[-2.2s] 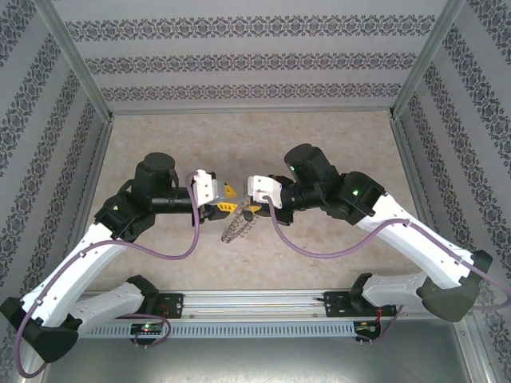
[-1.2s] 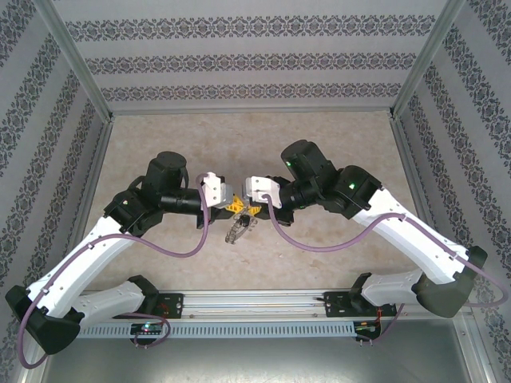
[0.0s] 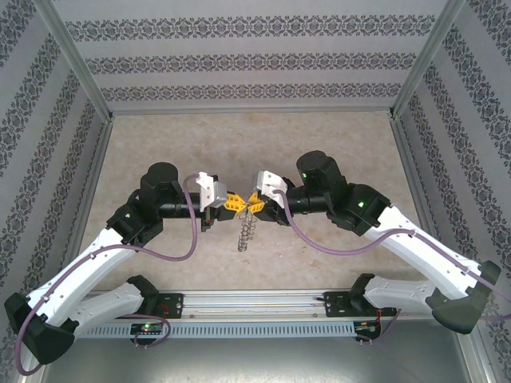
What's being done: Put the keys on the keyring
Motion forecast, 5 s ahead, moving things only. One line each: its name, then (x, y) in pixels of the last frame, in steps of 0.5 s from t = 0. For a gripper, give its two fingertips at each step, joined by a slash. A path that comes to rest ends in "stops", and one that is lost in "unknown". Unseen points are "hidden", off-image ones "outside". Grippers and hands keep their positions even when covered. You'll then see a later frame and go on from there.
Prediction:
metal disc with keyrings: (247, 223) (249, 219) (247, 219) (249, 213) (250, 218) (252, 217) (250, 216) (248, 216) (249, 218) (254, 213) (257, 212)
black-headed key: (252, 205) (252, 205) (252, 205) (253, 195) (255, 199) (257, 202) (257, 200) (254, 199) (257, 203) (257, 197) (257, 195)
robot's left gripper: (246, 206)/(246, 207) (245, 205)/(245, 206) (246, 205)/(246, 205) (246, 197)/(247, 206) (248, 202)/(248, 203) (250, 204)/(250, 204) (250, 201)/(251, 203) stops
robot's right gripper: (249, 208)/(250, 203) (251, 207)/(251, 205) (251, 206)/(251, 206) (253, 199)/(253, 199) (255, 204)/(255, 204) (255, 205)/(256, 200) (256, 204)/(256, 204) (253, 205)/(253, 205) (254, 207)/(254, 204) (256, 201)/(256, 201) (255, 200)/(255, 200)

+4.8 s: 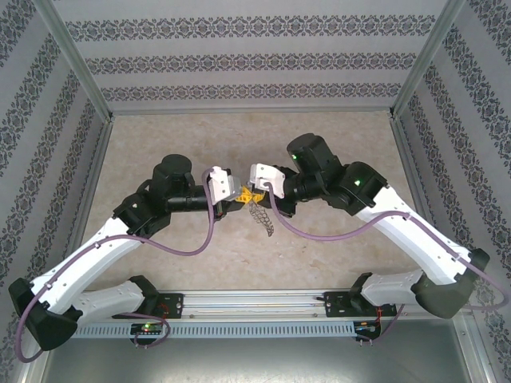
metal disc with keyrings: (257, 210) (258, 216) (255, 215) (253, 213) (254, 215) (253, 213) (254, 214) (249, 217) stops
robot's right gripper: (254, 198)/(254, 198) (255, 203)/(255, 199) (256, 199)/(256, 199) (255, 196)/(255, 196) (257, 200)/(257, 198) (260, 200)/(260, 199) (259, 199)/(259, 199) (255, 201)/(255, 201) (253, 202)/(253, 202) (257, 212)/(258, 202) (248, 212)/(249, 206)

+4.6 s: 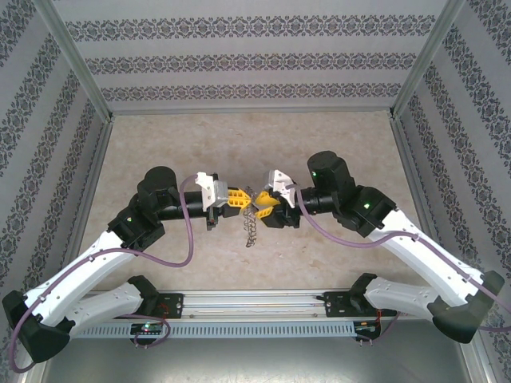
metal disc with keyrings: (250, 216) (250, 216) (254, 216) (243, 192) (231, 168) (222, 172) (237, 186) (246, 198) stops
black-headed key: (255, 203) (256, 200) (259, 200) hidden hidden hidden hidden (263, 219) stops
robot's left gripper: (251, 200)/(251, 201) (251, 200)/(251, 201) (248, 198)/(248, 198) (241, 193)/(247, 206) (219, 183)/(232, 196) (210, 181)/(226, 194) (218, 184)/(233, 197) (219, 182)/(240, 200) (206, 174)/(232, 187) (148, 177)/(177, 173) (140, 188)/(168, 183)
robot's right gripper: (255, 215)/(256, 204) (248, 210)/(248, 208) (255, 206)/(255, 205) (255, 188)/(256, 187) (235, 156)/(235, 155) (229, 163)/(229, 162) (249, 198)/(249, 198) (260, 219)/(263, 217) (269, 202)/(290, 187) (327, 181)/(354, 178) (327, 177)/(353, 176)

